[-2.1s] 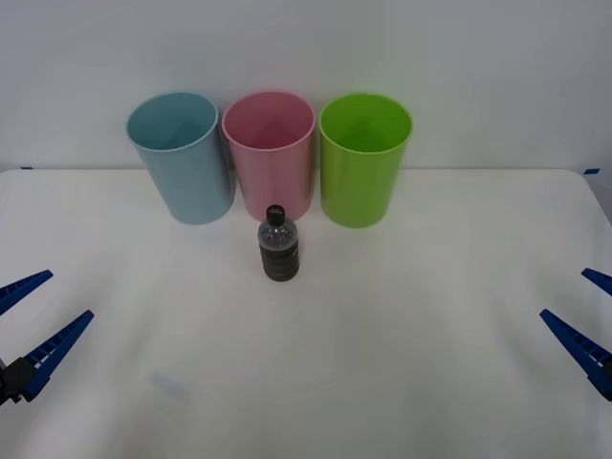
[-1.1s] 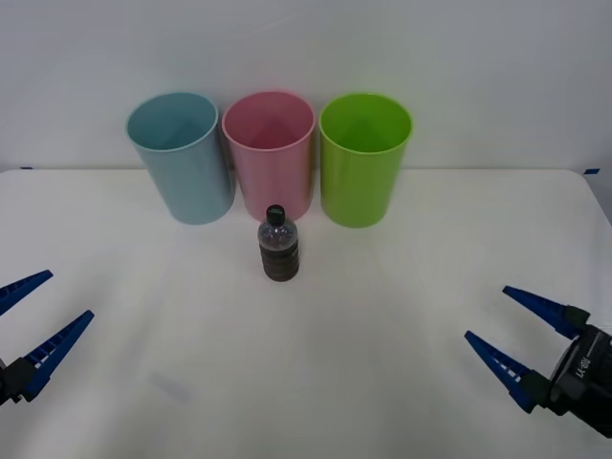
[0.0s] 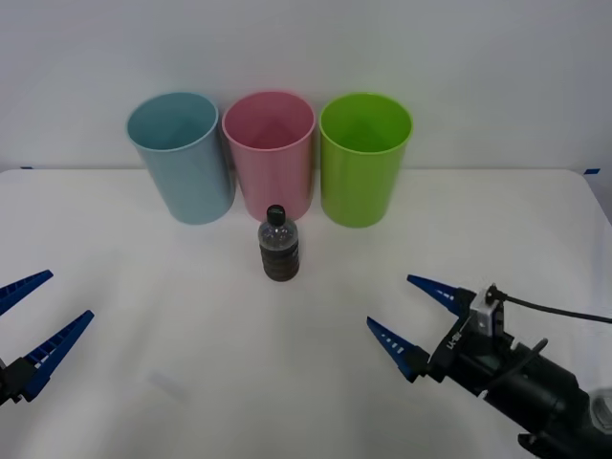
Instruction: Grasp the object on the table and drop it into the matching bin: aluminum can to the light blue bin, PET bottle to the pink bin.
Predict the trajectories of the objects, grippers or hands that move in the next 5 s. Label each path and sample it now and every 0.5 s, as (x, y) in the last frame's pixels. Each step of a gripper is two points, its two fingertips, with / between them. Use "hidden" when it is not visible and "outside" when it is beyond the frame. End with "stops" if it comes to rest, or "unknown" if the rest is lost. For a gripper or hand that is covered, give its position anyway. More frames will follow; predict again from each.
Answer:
PET bottle with black cap: (278, 246) (278, 246) (278, 246) (278, 246) (278, 246) (278, 246) (278, 246) (276, 246) (274, 246) (277, 243) (295, 236)
robot's right gripper: (373, 318)/(410, 279) (340, 307)/(380, 271) (307, 292)/(352, 258) (280, 282)/(325, 251) (264, 270)/(309, 241) (253, 260)/(297, 232) (247, 254)/(292, 228) (251, 251)/(283, 233) (262, 243)/(272, 237) (263, 239)/(273, 233) (283, 237)/(294, 231)

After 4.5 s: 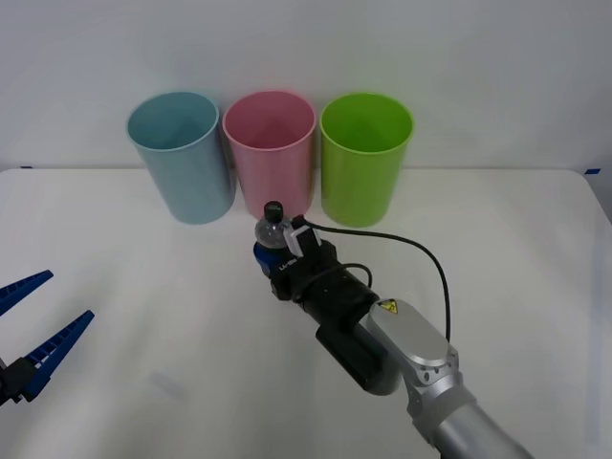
PET bottle with black cap: (275, 244) (294, 236) (312, 225) (327, 186) (336, 136) (307, 107) (278, 78) (255, 55) (256, 55) (264, 87) (278, 139)
robot's right gripper: (262, 239)/(273, 233) (281, 238)/(292, 231) (293, 221)/(304, 215) (304, 185)/(316, 177) (309, 133)/(321, 127) (285, 84)/(297, 79) (243, 60)/(255, 56) (234, 48)/(247, 45) (238, 48)/(251, 45) (227, 51)/(265, 40) (233, 55)/(287, 38)

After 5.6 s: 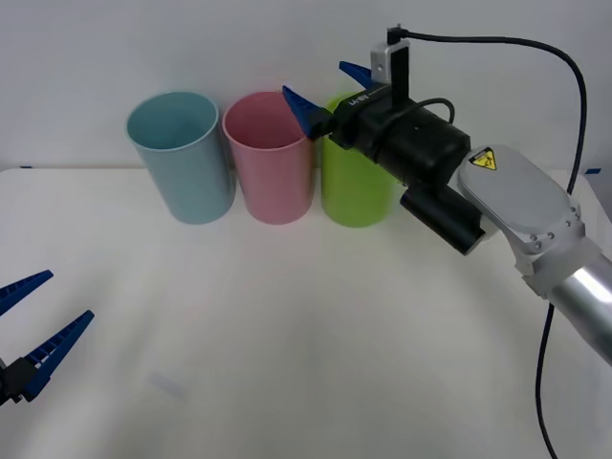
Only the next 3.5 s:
robot's right gripper: (285, 85)/(336, 63) (343, 139)/(391, 112) (393, 195)/(440, 162) (417, 247)/(464, 206) (433, 302)/(471, 256) (458, 341)/(490, 291) (477, 365)/(510, 316) (486, 387)/(519, 337)

